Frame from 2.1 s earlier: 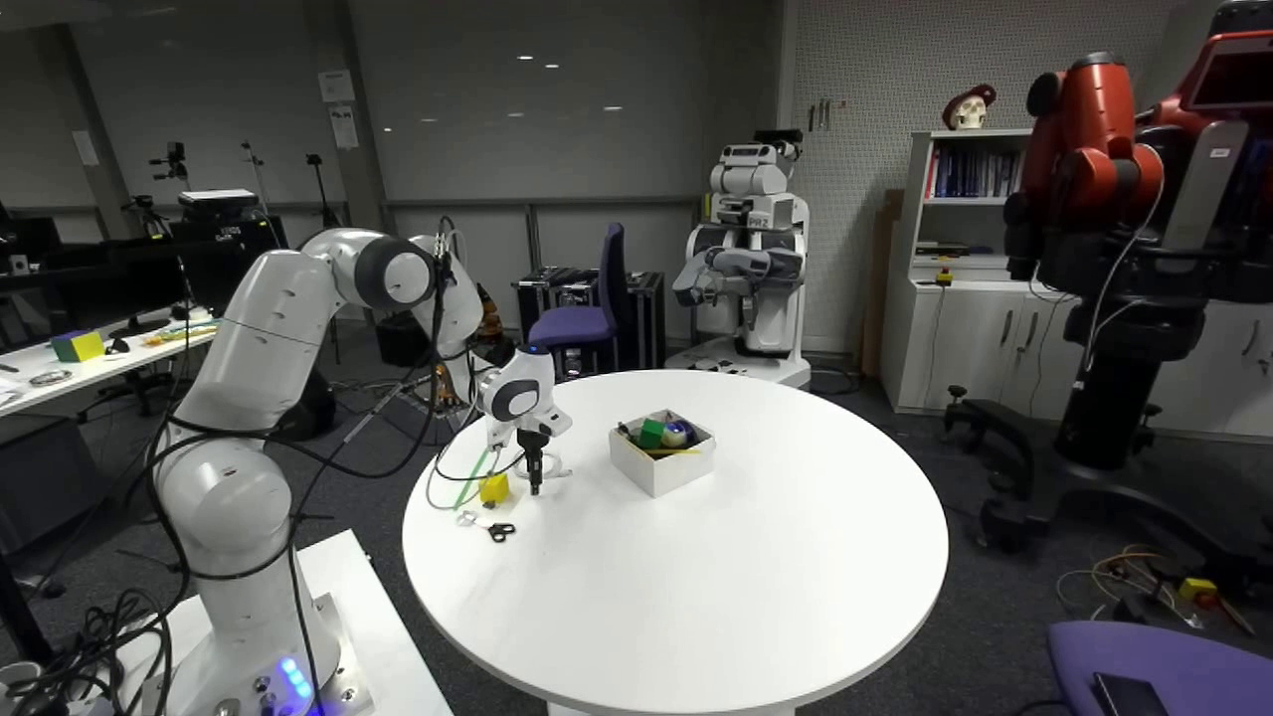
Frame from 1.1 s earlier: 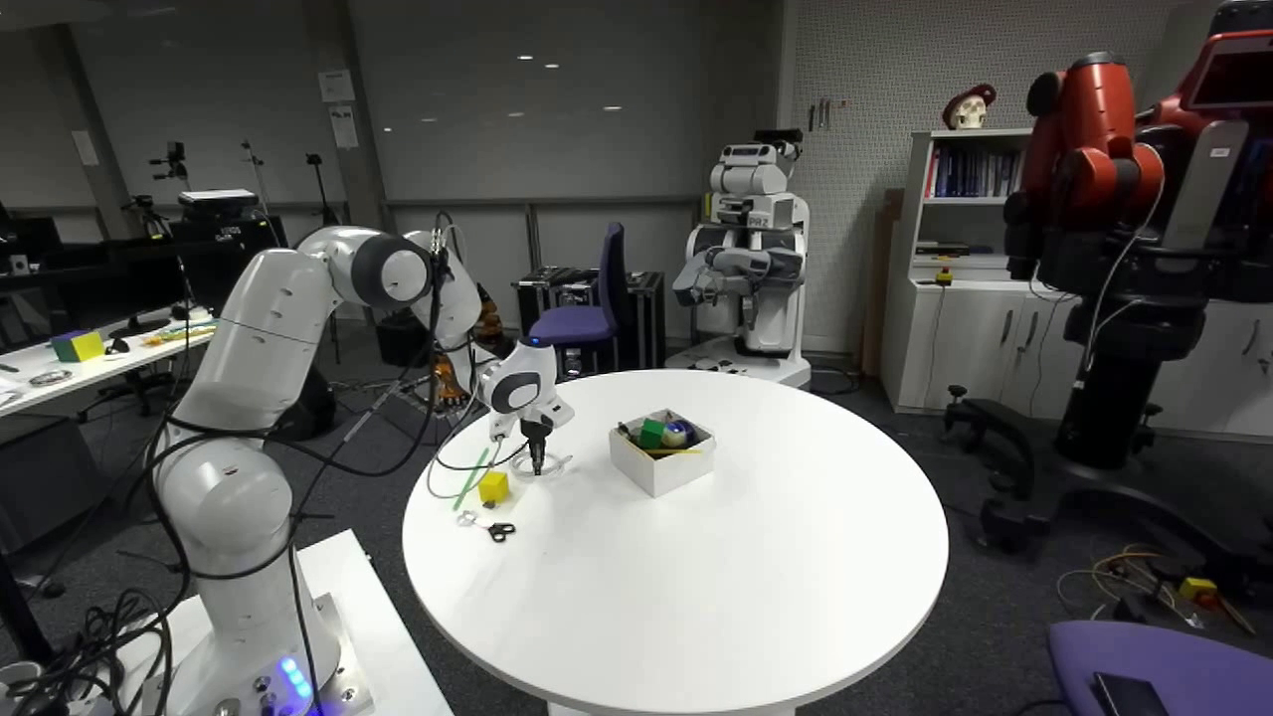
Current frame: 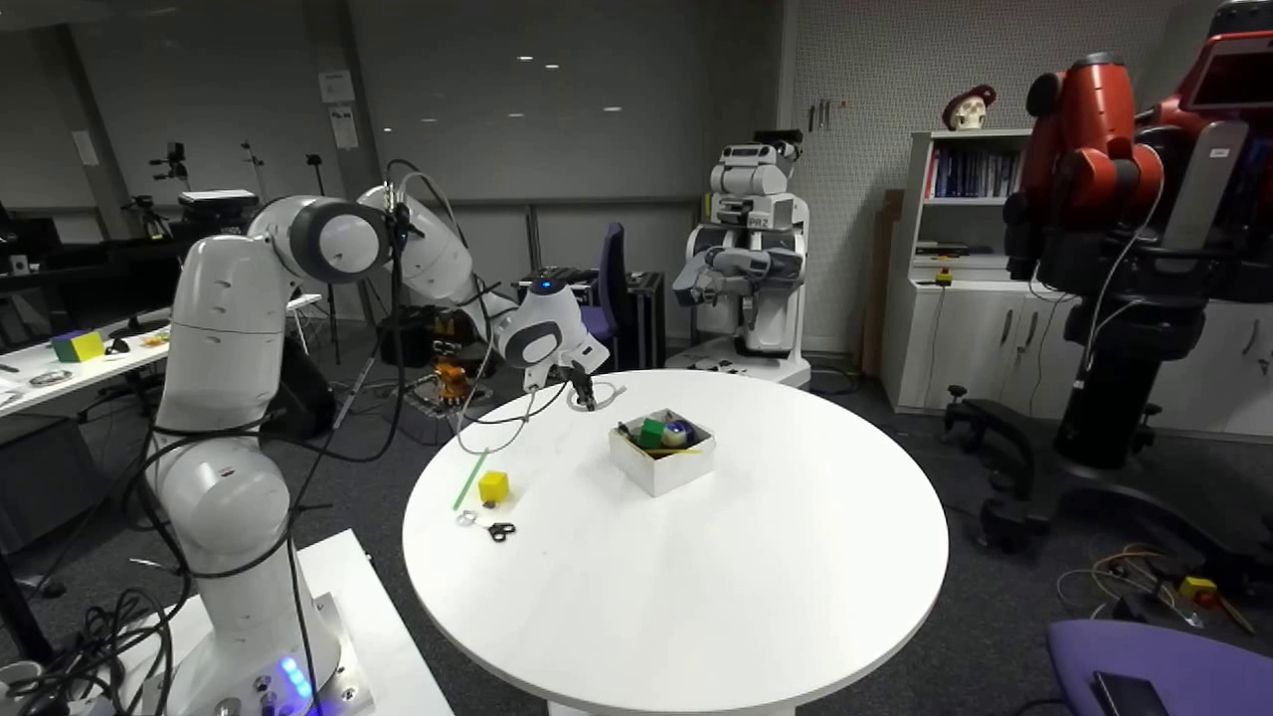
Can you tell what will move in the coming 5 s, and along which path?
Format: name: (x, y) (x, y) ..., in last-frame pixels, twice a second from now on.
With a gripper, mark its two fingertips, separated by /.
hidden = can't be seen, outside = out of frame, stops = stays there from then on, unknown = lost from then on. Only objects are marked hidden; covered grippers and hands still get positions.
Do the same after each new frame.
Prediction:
coiled white cable: (591, 396) (635, 414) (655, 427) stops
gripper: (593, 409)/(593, 407) (636, 429)/(636, 427) (650, 442)/(652, 433) (634, 447)/(639, 423) (586, 448)/(591, 423) (548, 478)/(551, 453) (512, 498)/(515, 475) (497, 485)/(505, 458) (493, 485)/(504, 457) (486, 497)/(499, 469) (499, 502)/(508, 485)

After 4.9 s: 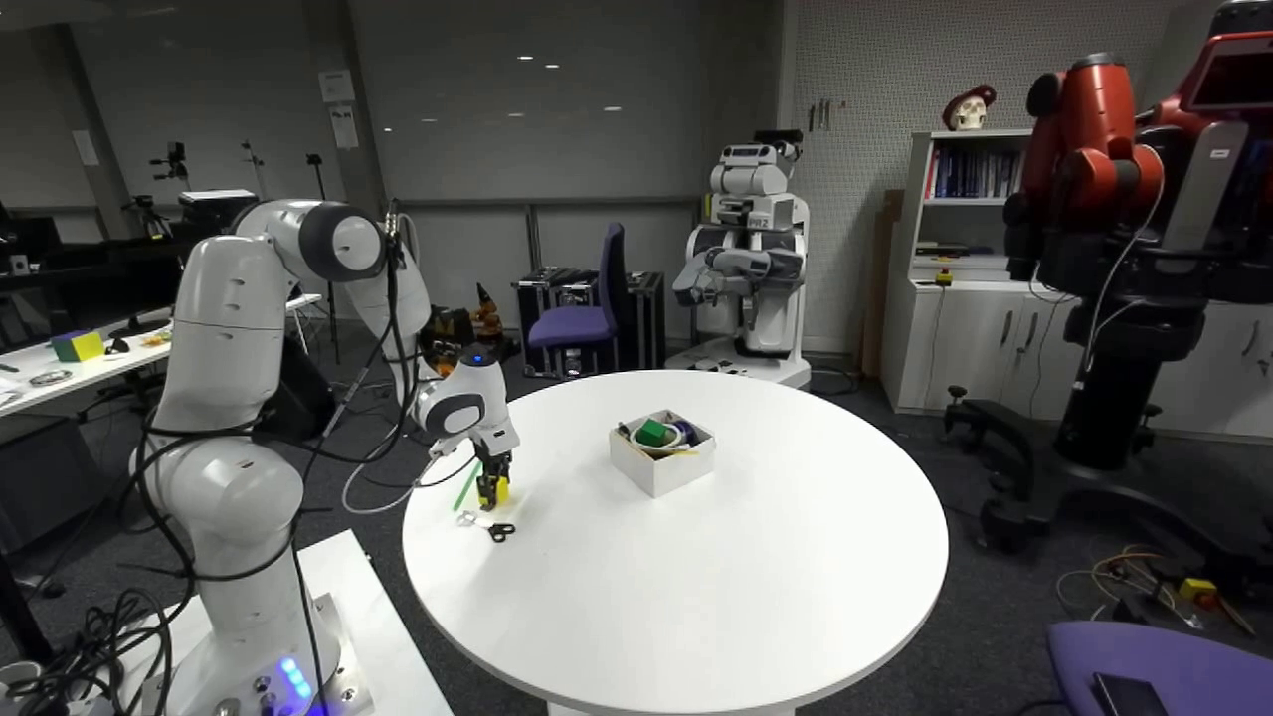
yellow cube: (495, 489) (495, 486) (511, 467) (576, 434) (606, 426) (631, 420) stops
gripper: (495, 503)/(506, 482) (503, 498)/(511, 482) (518, 482)/(527, 466) (582, 448)/(590, 431) (625, 424)/(631, 406) (639, 429)/(644, 412) (641, 435)/(649, 409) (636, 434)/(644, 408) (616, 424)/(625, 397) (556, 436)/(562, 410) (499, 476)/(505, 453)

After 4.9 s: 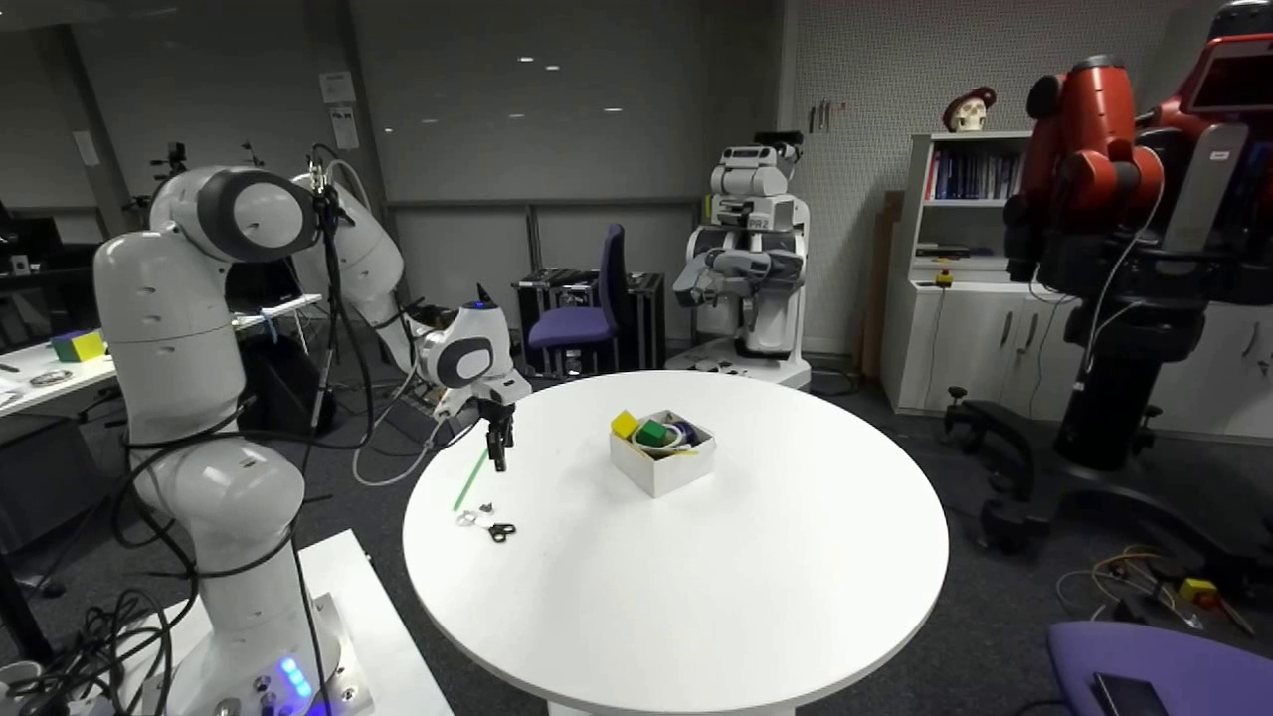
gripper: (505, 469)/(511, 446) (486, 503)/(496, 480) (491, 517)/(504, 490) (487, 537)/(504, 508) (481, 547)/(500, 520) (490, 541)/(504, 521) (500, 531)/(506, 522) (519, 513)/(520, 513) (523, 517)/(529, 508) (517, 525)/(535, 500) (508, 528)/(527, 502)

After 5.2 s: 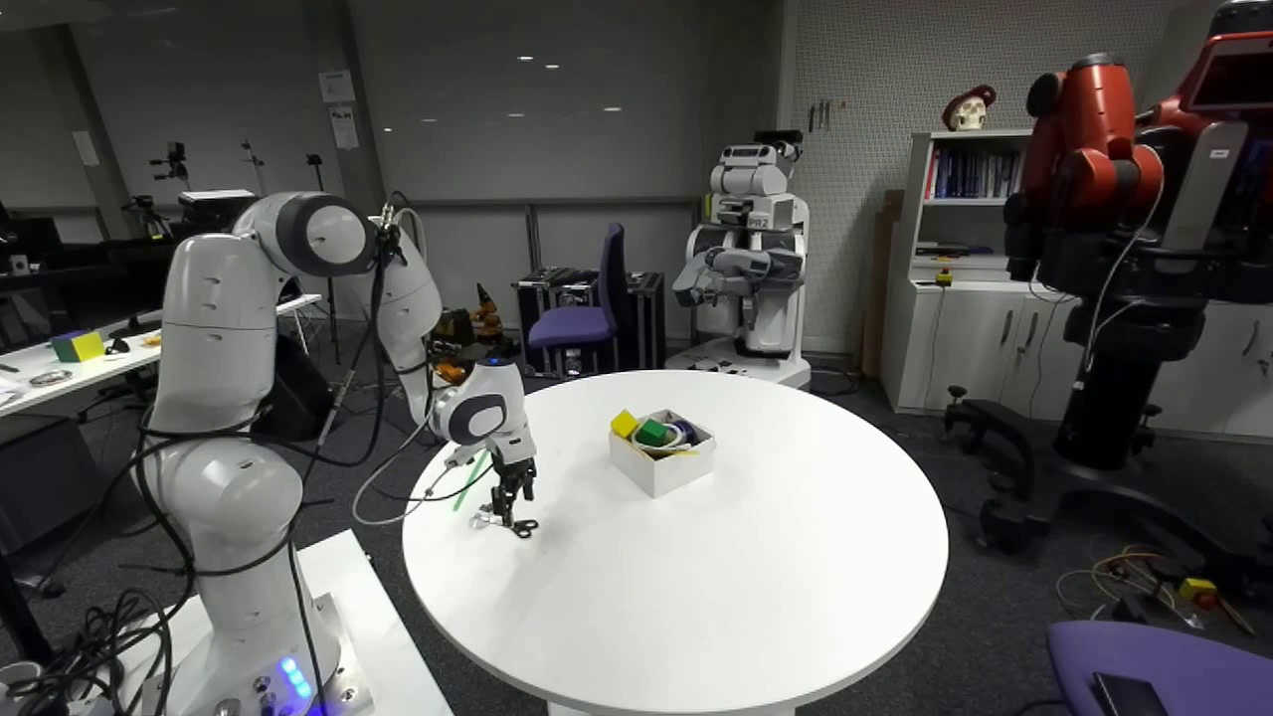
black-handled scissors: (515, 525) (515, 525) (515, 525) (515, 525) (517, 521) (517, 519) (539, 487) (574, 442) (621, 405) (661, 406) (670, 420)
gripper: (511, 525)/(529, 500) (517, 532)/(533, 507) (520, 535)/(536, 510) (523, 537)/(538, 514) (529, 530)/(539, 515) (531, 528)/(541, 513) (554, 496)/(563, 480) (588, 454)/(598, 436) (640, 410)/(650, 391) (687, 410)/(696, 391) (688, 424)/(695, 406)

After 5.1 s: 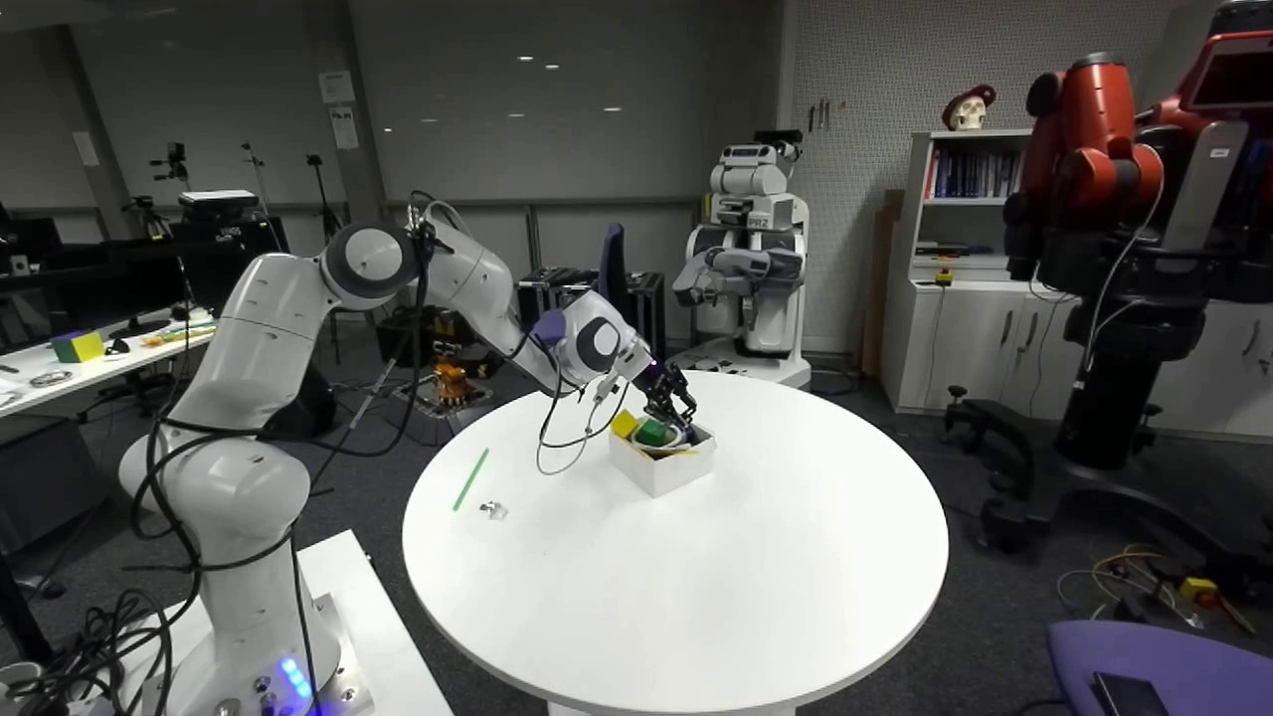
gripper: (686, 424)/(694, 407) (685, 423)/(692, 407) (682, 426)/(688, 409) (676, 429)/(684, 406) (670, 431)/(681, 404) (635, 419)/(642, 394) (562, 432)/(565, 407) (505, 473)/(507, 446) (494, 501)/(497, 475) (499, 518)/(498, 491) (499, 519)/(498, 500)

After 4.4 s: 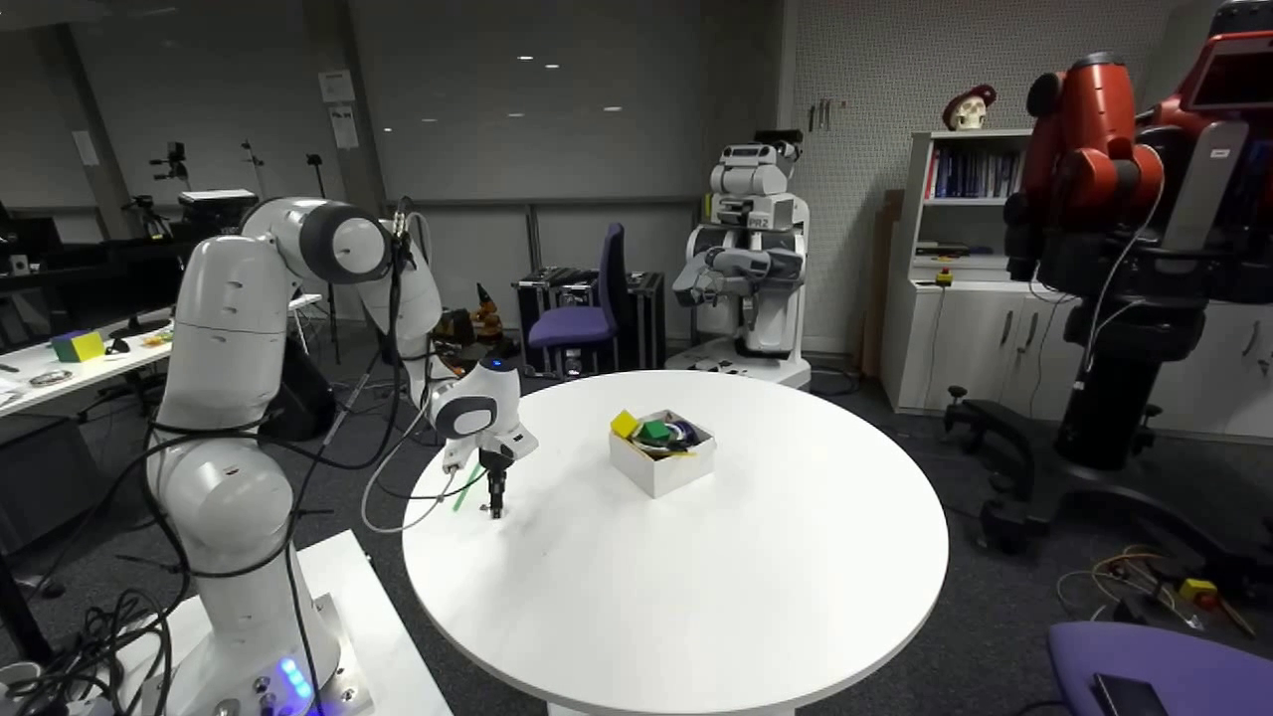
small white clip: (497, 511) (497, 508) (497, 505) (537, 474) (576, 443) (609, 421) (626, 420) (644, 418) (658, 420) (667, 424) (670, 426)
gripper: (499, 516)/(498, 489) (499, 520)/(497, 498) (500, 509)/(500, 502) (523, 486)/(523, 486) (575, 444)/(575, 444) (623, 409)/(623, 409) (636, 410)/(636, 410) (656, 427)/(657, 421) (656, 426)/(659, 408) (628, 418)/(633, 395) (562, 427)/(564, 406)

